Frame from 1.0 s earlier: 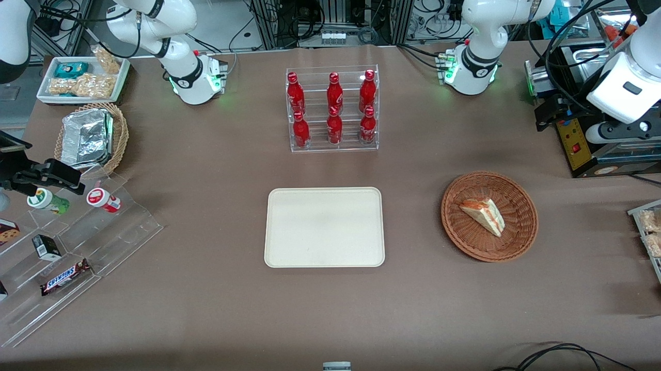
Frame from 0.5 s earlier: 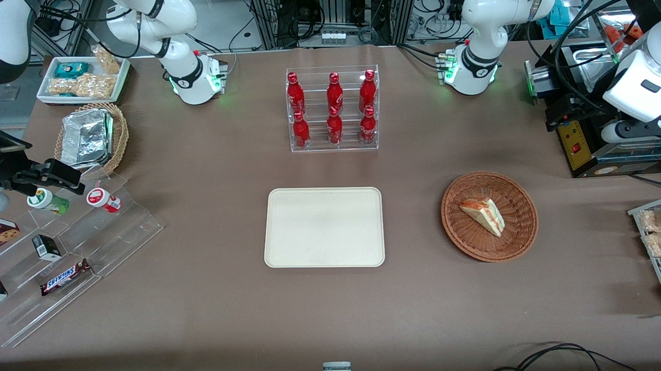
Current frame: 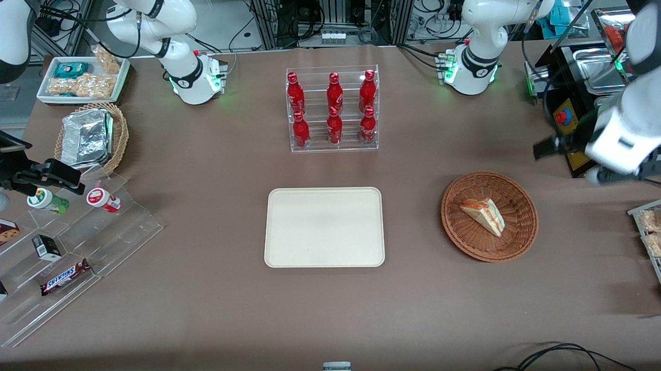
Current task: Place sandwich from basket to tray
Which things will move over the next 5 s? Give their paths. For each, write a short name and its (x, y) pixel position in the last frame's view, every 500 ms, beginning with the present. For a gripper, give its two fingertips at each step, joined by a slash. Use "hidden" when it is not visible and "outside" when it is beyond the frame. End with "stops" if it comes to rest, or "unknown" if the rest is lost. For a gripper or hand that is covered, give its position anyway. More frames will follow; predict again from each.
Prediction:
triangular sandwich: (484, 215) (484, 215) (484, 215) (484, 215) (484, 215) (479, 217) (436, 218) (386, 219) (336, 219) (325, 220) (325, 220)
gripper: (538, 154)/(578, 147) (518, 214)/(547, 197) (489, 234)/(508, 214) (478, 224)/(497, 205) (479, 217)/(490, 203) (483, 213)/(487, 209) (409, 196)/(414, 195) (349, 197)/(353, 197) (329, 209)/(333, 209) (324, 209)/(332, 210) (315, 211)/(337, 212)

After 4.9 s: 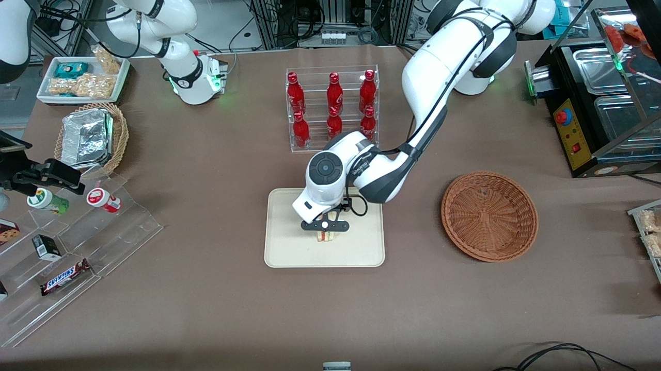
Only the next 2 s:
gripper: (317, 211)/(336, 211) (347, 202)/(380, 198) (461, 157)/(504, 153) (508, 138)/(550, 131) (538, 117)/(583, 112)

